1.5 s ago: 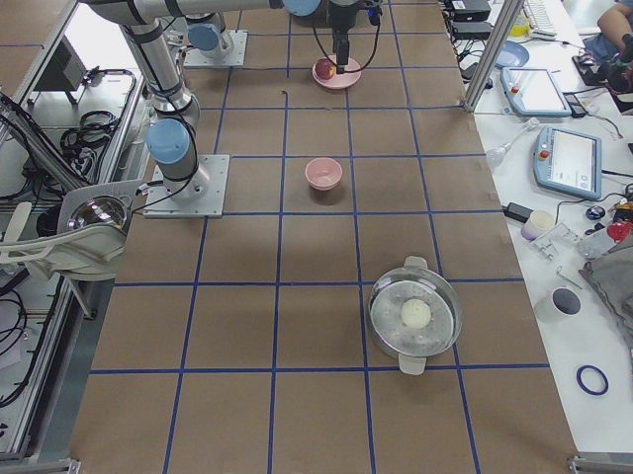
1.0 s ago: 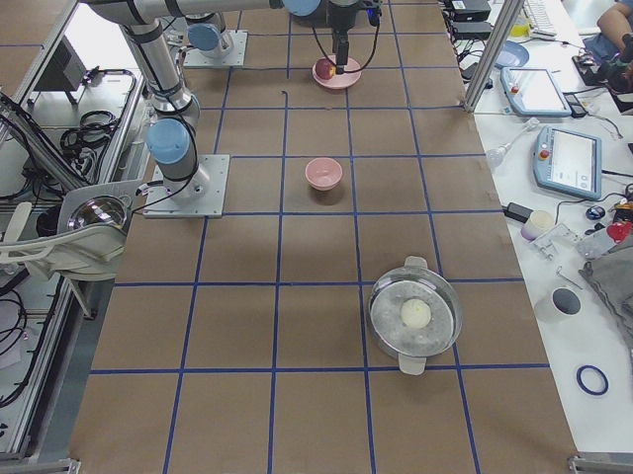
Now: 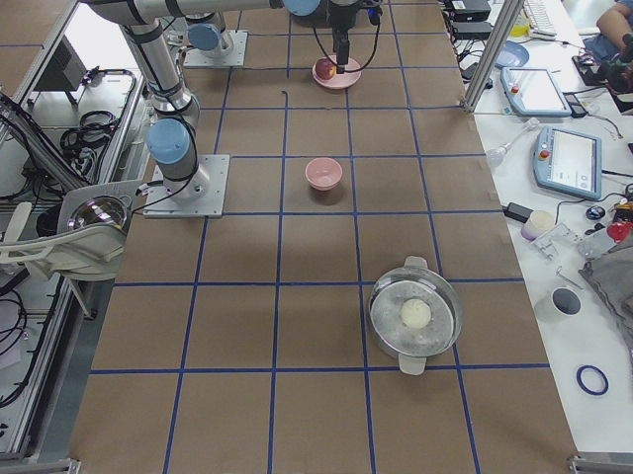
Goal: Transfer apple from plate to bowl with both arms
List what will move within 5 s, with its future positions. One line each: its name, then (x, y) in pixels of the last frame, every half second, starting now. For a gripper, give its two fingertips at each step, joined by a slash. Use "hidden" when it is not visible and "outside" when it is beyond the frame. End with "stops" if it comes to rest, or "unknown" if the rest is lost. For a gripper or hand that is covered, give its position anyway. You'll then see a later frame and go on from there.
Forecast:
pink bowl: (323, 173) (323, 173) (323, 173) (323, 173) (323, 173) (323, 173) (323, 173) (323, 173) (323, 173) (324, 166) (324, 148)
robot's left gripper: outside outside outside outside outside/(343, 9) (328, 32)/(342, 40) (323, 47)/(340, 54) (325, 59)/(342, 65) (322, 63)/(339, 70) stops
robot's right gripper: (337, 53)/(340, 72) (336, 53)/(339, 73) (336, 53)/(339, 73) (339, 54)/(342, 73) (353, 77)/(355, 98) (345, 132)/(348, 155) (340, 159)/(344, 182) (336, 172)/(340, 193) (331, 179)/(333, 192) (332, 185)/(332, 186) (332, 166)/(332, 167)

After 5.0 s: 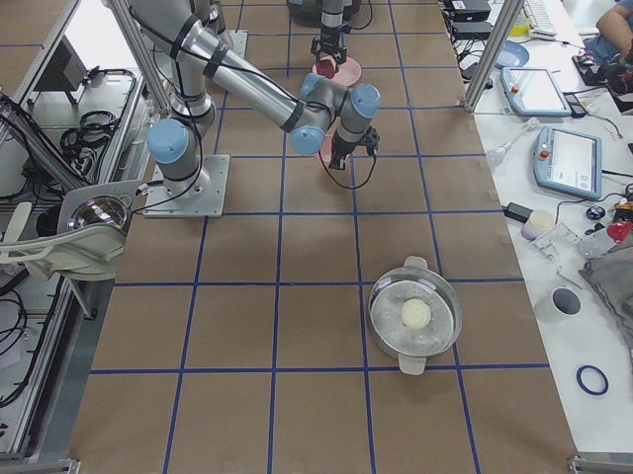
red apple: (325, 67) hidden hidden hidden hidden hidden hidden (317, 81) (317, 97) (316, 105) (317, 110)
pink bowl: (324, 148) (321, 131) (317, 114) stops
robot's left gripper: (319, 66)/(337, 72) (317, 69)/(335, 76) (318, 69)/(335, 76) (320, 70)/(333, 76) (326, 63)/(337, 68) (335, 50)/(343, 57) (331, 49)/(335, 59) (322, 73)/(326, 85) (322, 90)/(325, 102) (320, 97)/(323, 110) (319, 93)/(322, 109)
robot's right gripper: (332, 167)/(332, 167) (327, 133)/(328, 134) (320, 124)/(321, 125) (317, 123)/(317, 124) (321, 115)/(322, 127) (341, 99)/(344, 118) (349, 80)/(350, 100) (344, 66)/(344, 87) stops

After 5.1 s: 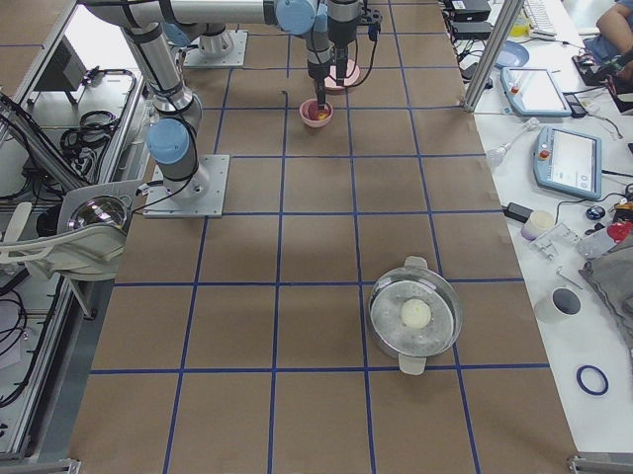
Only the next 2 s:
robot's left gripper: (320, 92)/(323, 108) (327, 80)/(329, 95) (337, 49)/(338, 64) (340, 3)/(342, 16) outside

